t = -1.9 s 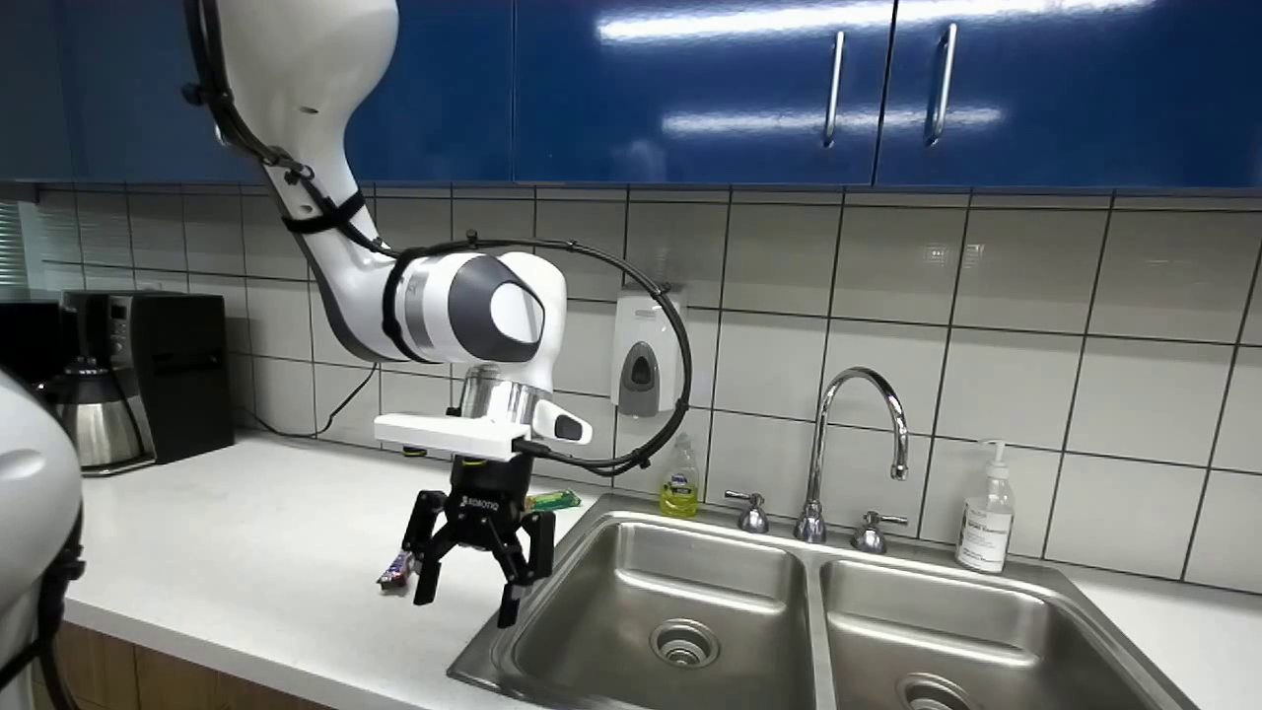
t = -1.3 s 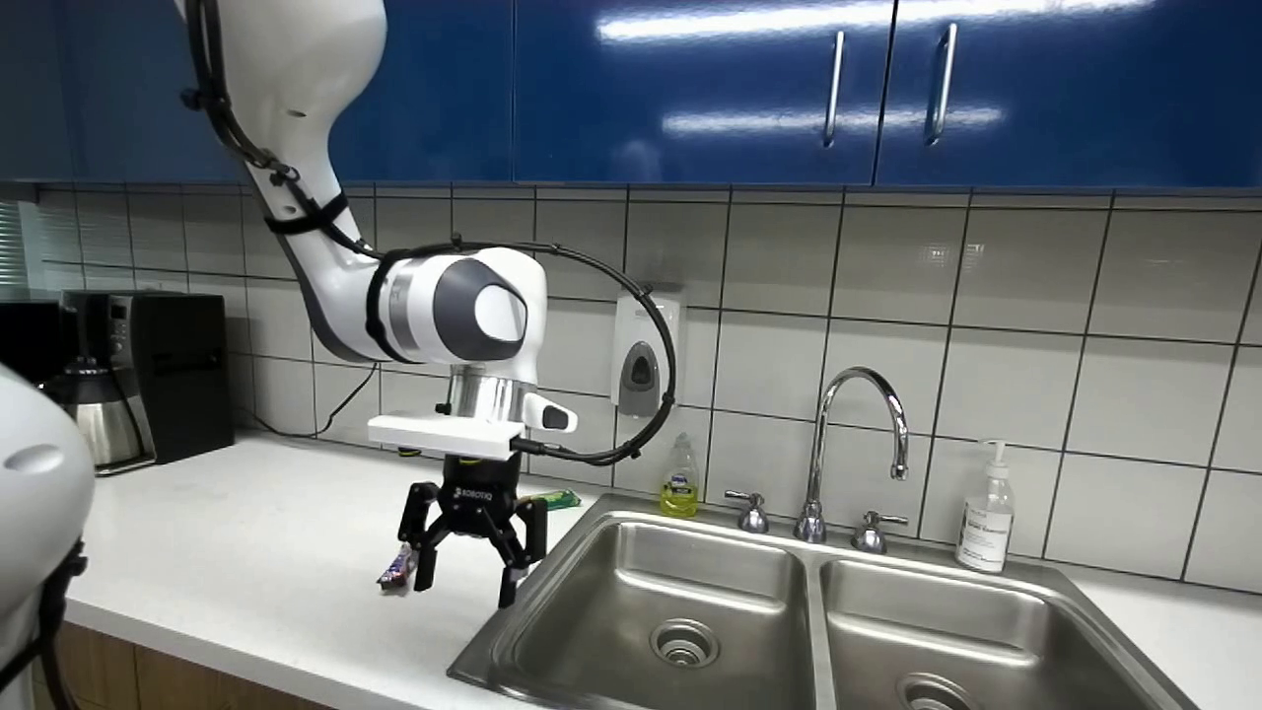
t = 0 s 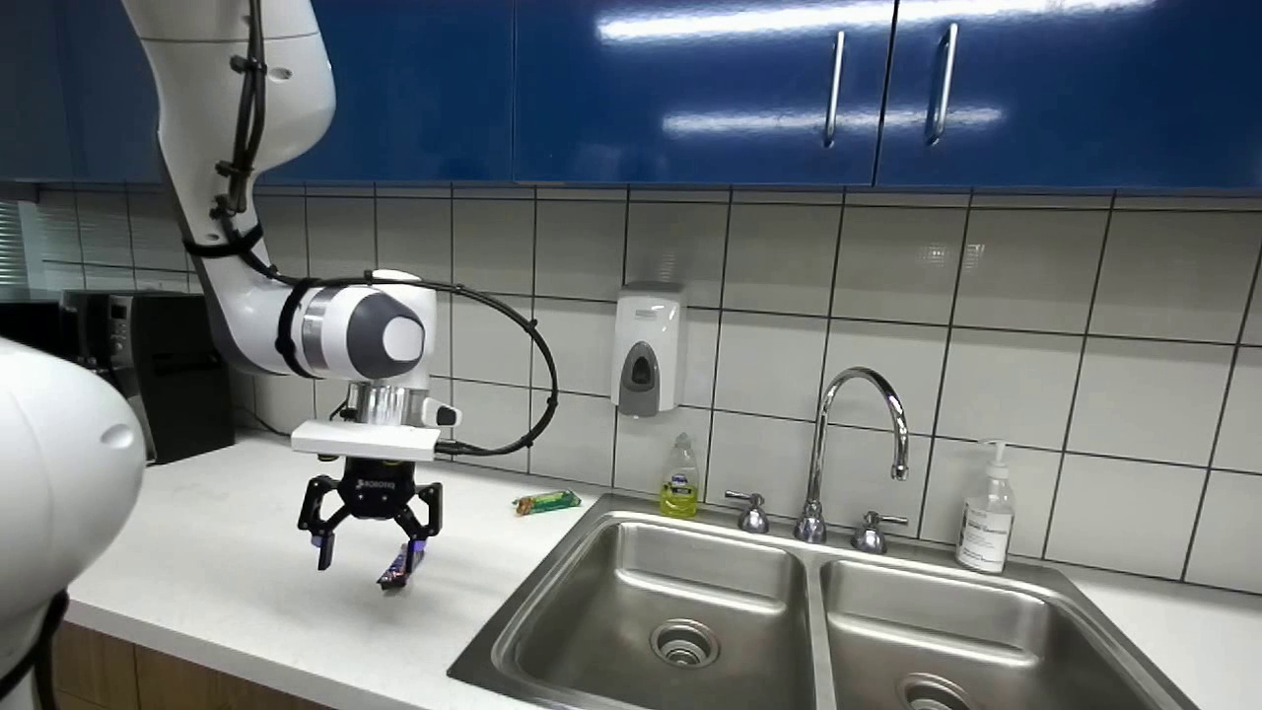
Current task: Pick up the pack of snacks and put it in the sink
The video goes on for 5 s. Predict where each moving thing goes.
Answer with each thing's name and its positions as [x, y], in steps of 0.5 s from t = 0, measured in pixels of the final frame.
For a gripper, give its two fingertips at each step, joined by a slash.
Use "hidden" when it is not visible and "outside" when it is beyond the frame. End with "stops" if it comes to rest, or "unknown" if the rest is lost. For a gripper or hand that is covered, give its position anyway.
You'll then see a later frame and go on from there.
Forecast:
purple snack bar: [400, 568] [400, 568] [400, 568] [400, 568] [400, 568] [400, 568] [403, 568] [408, 567] [414, 559] [426, 538] [474, 531]
gripper: [407, 570]/[328, 569] [409, 560]/[337, 560] [427, 557]/[363, 555] [436, 560]/[374, 557] [441, 559]/[380, 556] [440, 567]/[379, 563] [431, 574]/[392, 572] [420, 574]/[410, 574] [421, 568]/[412, 567] [429, 545]/[420, 545] [472, 539]/[463, 538]

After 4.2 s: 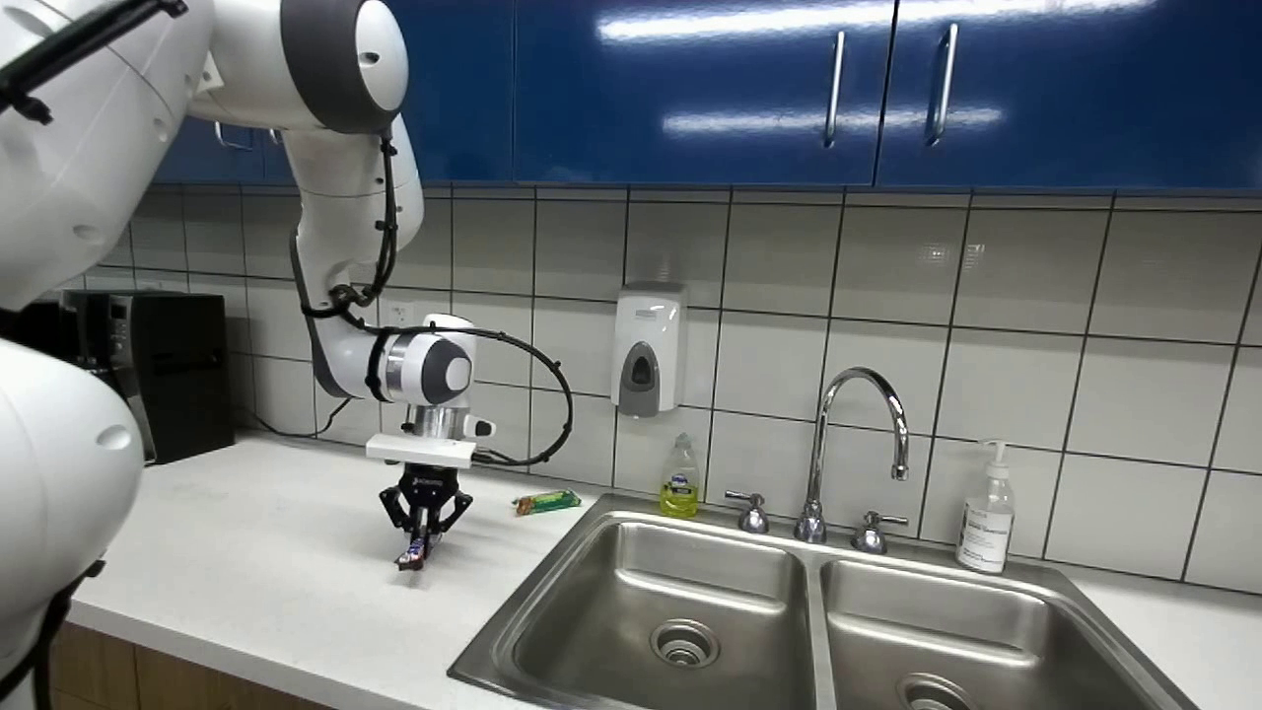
purple snack bar: [416, 548] [436, 532] [499, 531] [560, 551] [602, 581] [643, 618] [665, 658] [675, 678] stops
gripper: [424, 558]/[414, 557] [439, 542]/[430, 541] [502, 539]/[493, 538] [570, 561]/[561, 558] [612, 594]/[603, 590] [651, 629]/[644, 625] [676, 668]/[668, 664] [682, 692]/[675, 687] [697, 691]/[670, 674] [714, 671]/[667, 643] [706, 642]/[657, 619]

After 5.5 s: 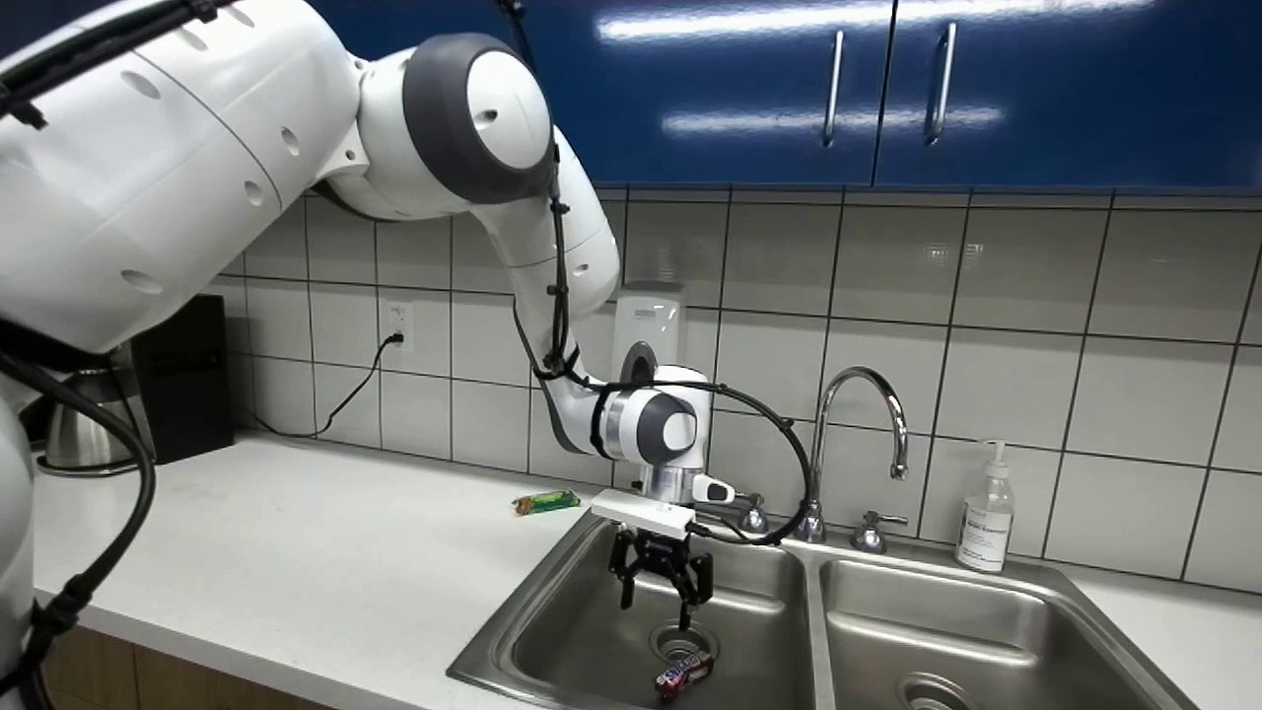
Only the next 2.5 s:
gripper: [684, 630]/[628, 612] [630, 639]/[567, 624] [589, 641]/[518, 628] [556, 642]/[480, 626] [544, 639]/[468, 620] [550, 621]/[474, 603]

